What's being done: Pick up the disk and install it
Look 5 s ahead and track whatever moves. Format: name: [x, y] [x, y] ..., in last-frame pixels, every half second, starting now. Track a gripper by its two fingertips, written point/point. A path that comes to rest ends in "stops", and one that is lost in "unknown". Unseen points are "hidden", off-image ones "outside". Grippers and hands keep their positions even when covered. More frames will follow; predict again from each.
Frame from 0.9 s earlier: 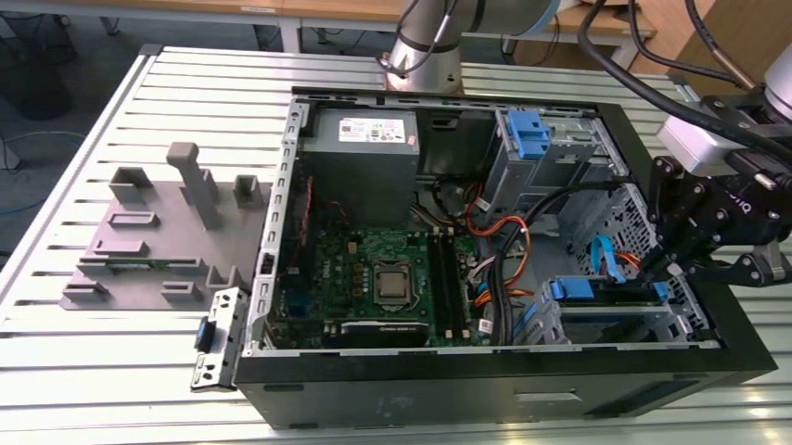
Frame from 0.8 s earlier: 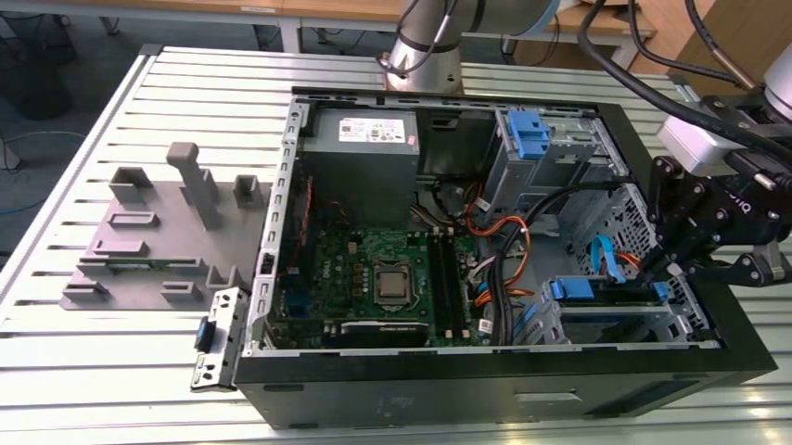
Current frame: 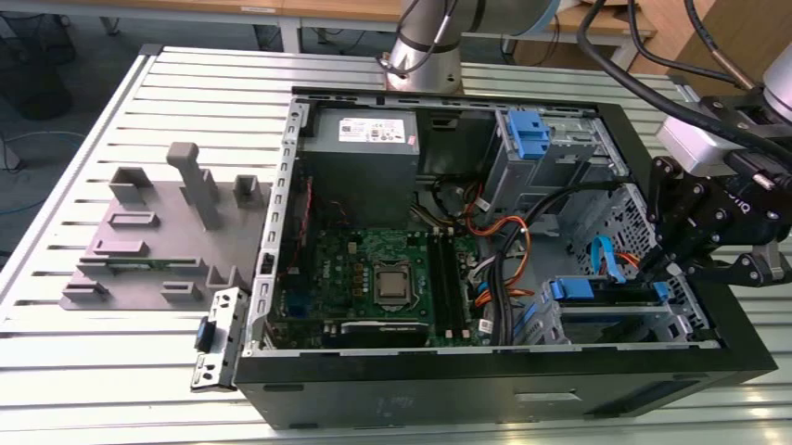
gripper: [641, 272]/[645, 278] [640, 271]/[644, 277] [638, 271]/[642, 277] [635, 271]/[639, 278] [631, 273]/[634, 280] stops

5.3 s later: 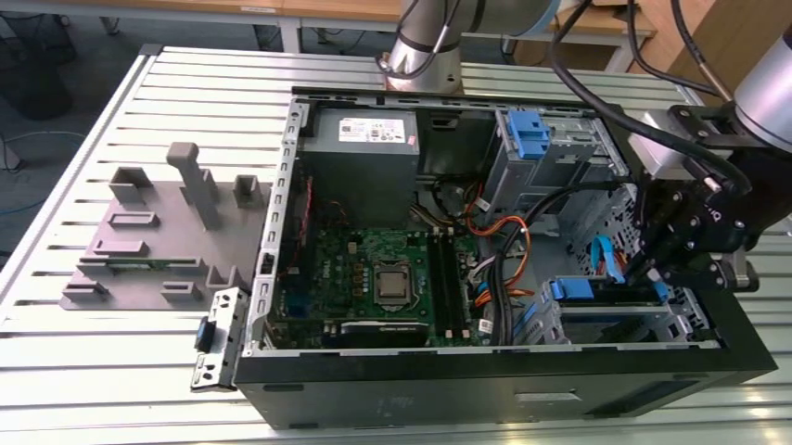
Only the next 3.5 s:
gripper: [626, 277]/[629, 284] [625, 278]/[628, 285] [624, 279]/[627, 285] [623, 280]/[626, 286] [622, 279]/[626, 288] [621, 273]/[630, 292] [628, 266]/[637, 285] [637, 257]/[647, 276]

